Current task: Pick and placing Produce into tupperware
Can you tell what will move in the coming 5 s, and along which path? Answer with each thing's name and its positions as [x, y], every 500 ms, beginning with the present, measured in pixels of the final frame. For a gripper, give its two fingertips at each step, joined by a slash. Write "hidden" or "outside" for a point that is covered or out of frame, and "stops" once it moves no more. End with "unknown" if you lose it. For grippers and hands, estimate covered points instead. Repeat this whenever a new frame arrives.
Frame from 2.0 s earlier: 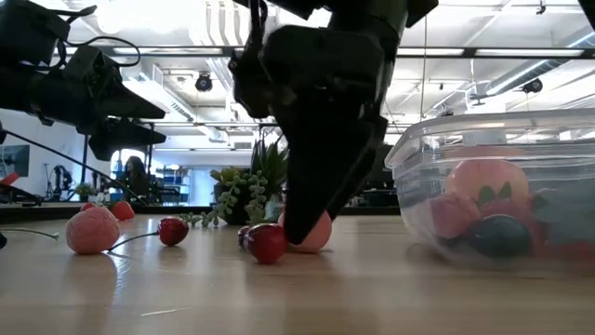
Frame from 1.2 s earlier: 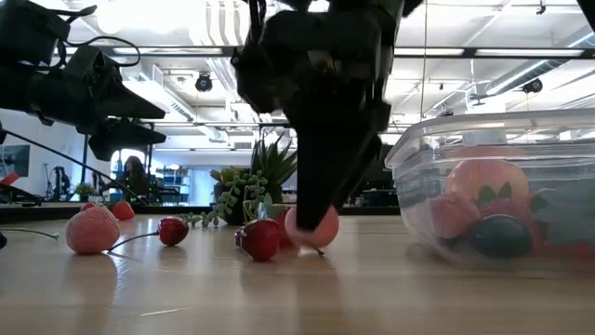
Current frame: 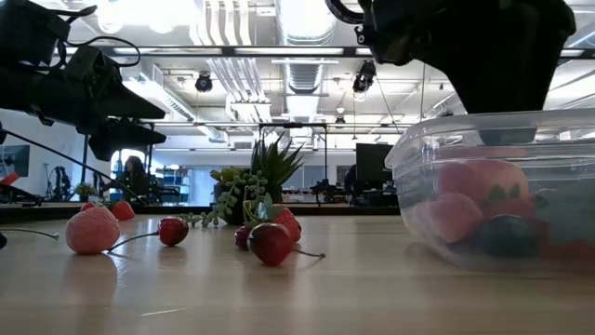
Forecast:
large red cherry: [271, 244] [263, 241] [268, 243] [268, 243] [267, 243] [326, 233] [401, 220] [475, 207] stops
robot's right gripper: [494, 151]/[514, 144] [304, 24]/[328, 83] [297, 213]/[313, 216] [256, 239]/[280, 239] [258, 244]/[273, 243] [267, 213]/[276, 214] [426, 102]/[436, 109] [470, 155]/[495, 146] [539, 143]/outside [457, 91]/[535, 100] [280, 119]/[339, 146]

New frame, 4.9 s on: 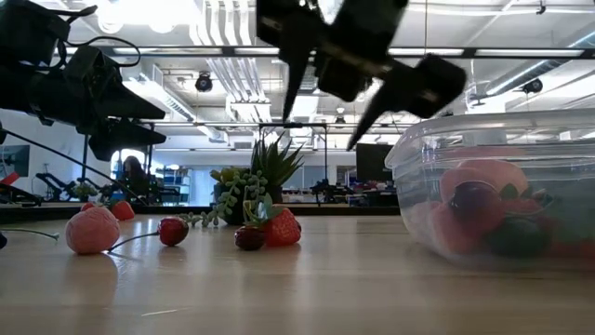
dark red cherry: [250, 238] [238, 236] [227, 235] [221, 236] [213, 238] stops
leafy red strawberry: [278, 226] [271, 226] [266, 226] [269, 226] [247, 234] [250, 233] [253, 232] [253, 232] [259, 233] hidden hidden
robot's right gripper: [294, 117]/[356, 145] [254, 182]/[316, 199] [229, 212]/[295, 226] [243, 222]/[295, 231] [244, 156]/[270, 164] [290, 118]/[316, 143] [290, 162]/[294, 178] [254, 220]/[280, 225] [245, 245]/[279, 245] [254, 245]/[279, 246] [287, 88]/[306, 103]

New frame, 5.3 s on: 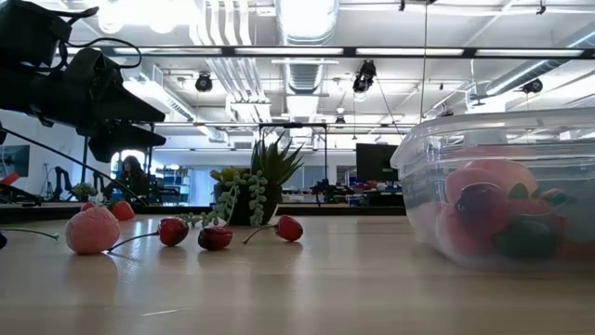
robot's right gripper: outside/[421, 3] [563, 134]/[593, 139] [512, 125]/[582, 138] [318, 137]/[332, 152] [283, 202]/[281, 198] [296, 229]/[296, 222] [291, 242]/[292, 234] [291, 239]/[292, 236] [302, 105]/[304, 108] [519, 94]/[528, 93] [514, 125]/[561, 124]

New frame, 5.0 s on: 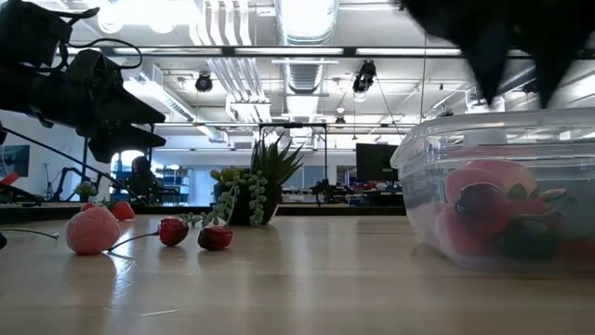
robot's left gripper: [164, 143]/[164, 124] [164, 144]/[164, 125] [164, 145]/[164, 126] [164, 145]/[164, 125] [171, 127]/[171, 102] [172, 134]/[174, 109] [176, 131]/[178, 106] [180, 122]/[181, 94] [183, 106]/[183, 76] [180, 22]/outside [140, 103]/[141, 95]
robot's right gripper: [514, 125]/[561, 124] [300, 144]/[322, 160] outside outside outside outside [455, 2]/[446, 33] [462, 72]/[456, 95] [467, 98]/[460, 117] [465, 108]/[459, 125] [465, 109]/[459, 125]

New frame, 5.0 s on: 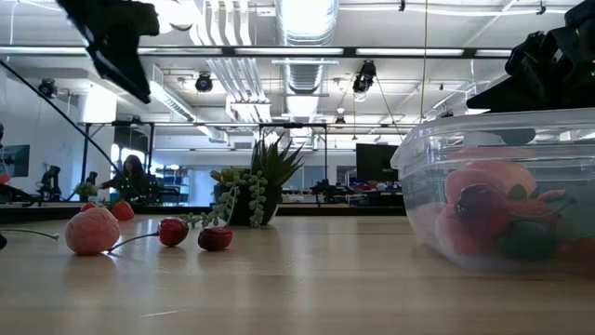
red strawberry: [89, 211] [89, 211] [89, 211] [89, 211] [89, 211] [89, 211] [89, 211] hidden hidden hidden [214, 74]
robot's left gripper: [140, 103]/[141, 95] [136, 99]/[132, 90] [100, 131]/[93, 136] [111, 145]/[100, 148] [102, 150]/[86, 158] [99, 181]/[79, 187] [114, 193]/[97, 201] [105, 201]/[93, 208] [102, 213]/[96, 216] [112, 190]/[109, 191] [208, 55]/[208, 43]

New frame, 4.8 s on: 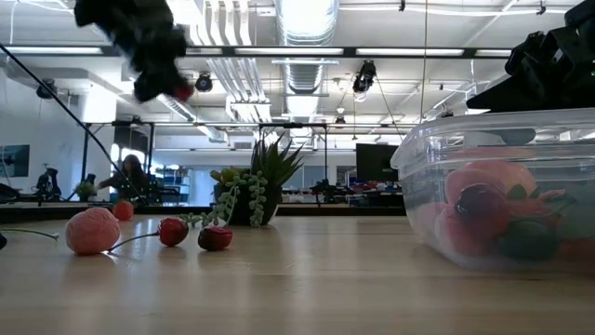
red strawberry: [181, 90] [262, 49] [388, 51] hidden hidden hidden hidden hidden hidden hidden hidden
red strawberry: [123, 211] [123, 211] [123, 211] [123, 211] [123, 211] [123, 211] [123, 211] [123, 211] [129, 211] [138, 211] [148, 191]
robot's left gripper: [174, 115]/[175, 108] [259, 40]/[255, 27] [387, 38]/[387, 21] [469, 56]/[476, 24] [427, 77]/[443, 26] [206, 118]/[212, 114] [140, 170]/[135, 174] [137, 198]/[128, 202] [148, 209]/[139, 215] stops

